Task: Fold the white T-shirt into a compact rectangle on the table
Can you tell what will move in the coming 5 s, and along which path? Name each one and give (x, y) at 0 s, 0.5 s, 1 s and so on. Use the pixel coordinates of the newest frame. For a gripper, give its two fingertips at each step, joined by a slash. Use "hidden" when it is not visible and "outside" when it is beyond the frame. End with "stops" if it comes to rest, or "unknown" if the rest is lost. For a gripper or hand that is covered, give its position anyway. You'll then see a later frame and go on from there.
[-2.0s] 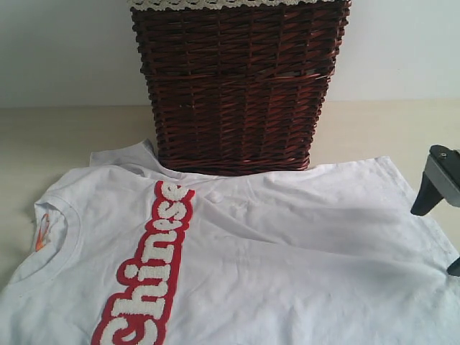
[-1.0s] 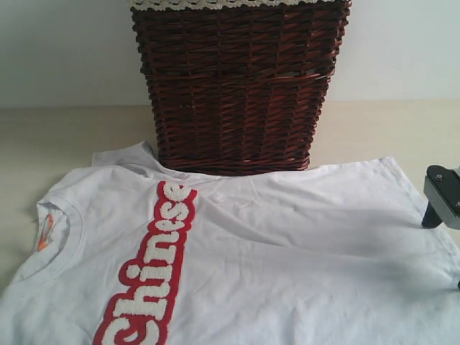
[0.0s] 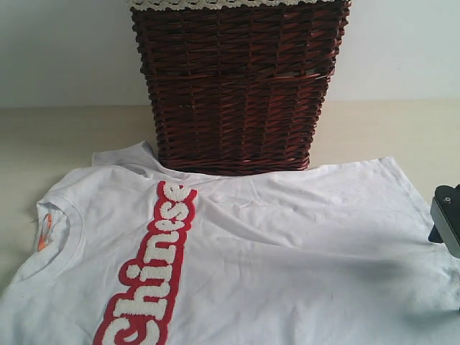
robot's left gripper: outside outside outside outside outside outside outside outside outside outside (44, 201)/(33, 269)
robot's right gripper: outside/(433, 245) outside/(436, 258) outside/(452, 284) outside/(459, 292) stops

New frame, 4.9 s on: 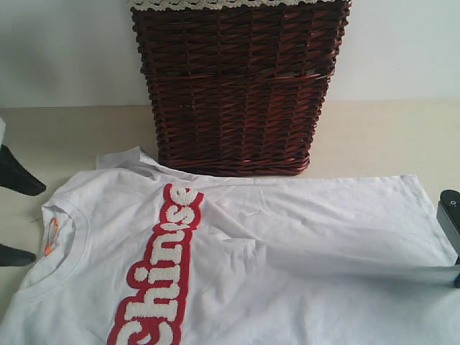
robot's left gripper: (41, 194)/(30, 260) (52, 223)/(39, 286) (57, 226)/(46, 297) (50, 200)/(44, 265) (69, 226)/(37, 287) (80, 221)/(50, 283) (79, 237)/(45, 296) (63, 270)/(50, 294) (60, 283)/(57, 289) (73, 275)/(72, 281) (74, 274)/(74, 279)

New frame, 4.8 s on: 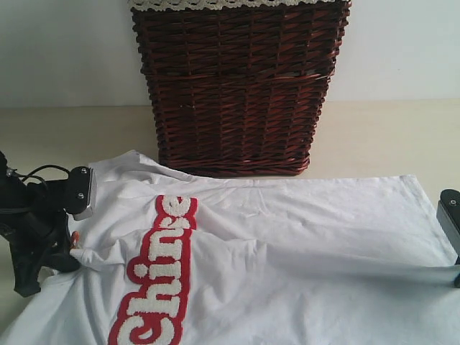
white T-shirt with red lettering: (241, 265) (241, 265) (241, 265) (241, 265) (237, 266) (230, 267) (224, 212) (219, 121) (209, 178) (181, 286) (177, 312)
robot's left gripper: (74, 275)/(74, 279) (74, 274)/(74, 279) (75, 273)/(74, 278) (75, 273)/(75, 277) (68, 252)/(69, 256) (27, 210)/(29, 215) outside outside outside stops
robot's right gripper: (459, 295)/(457, 291) (459, 295)/(457, 291) (459, 295)/(457, 291) (459, 295)/(457, 291) outside outside outside outside outside outside outside

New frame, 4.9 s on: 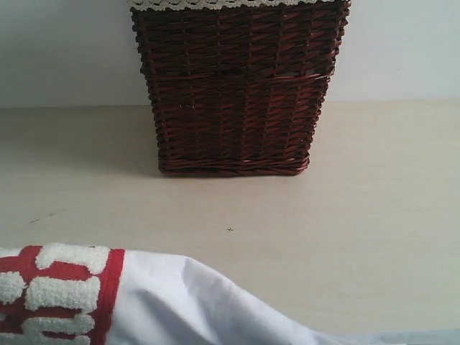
white T-shirt with red lettering: (172, 316) (194, 295) (214, 275) (224, 267) (208, 262) (192, 257) (183, 254) stops
robot's left gripper: outside outside outside (8, 191)/(13, 194) (14, 176)/(19, 179) (6, 147)/(12, 150) (6, 146)/(11, 149) (7, 148)/(12, 152) stops

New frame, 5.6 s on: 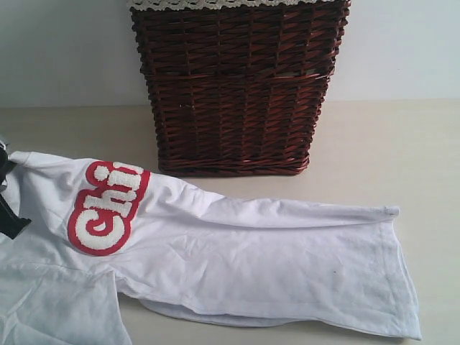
robot's left gripper: (7, 160)/(12, 164) (9, 170)/(14, 174) (9, 171)/(14, 175) (9, 171)/(14, 175) (9, 171)/(14, 175) (9, 171)/(14, 175) outside/(37, 183) (1, 169)/(5, 172) outside outside outside

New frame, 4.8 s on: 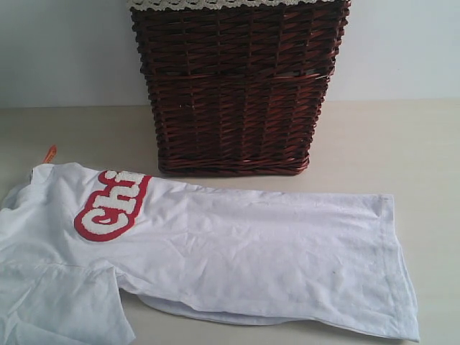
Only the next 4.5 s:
white T-shirt with red lettering: (190, 255) (190, 255) (190, 255) (190, 255) (191, 255) (195, 255) (199, 255) (233, 253) (250, 248) (250, 248)
robot's right gripper: outside outside outside outside (388, 260)/(403, 251) (325, 261)/(325, 260) (359, 308)/(359, 307) (433, 283)/(433, 283) (414, 209)/(417, 204) (240, 271)/(243, 261)

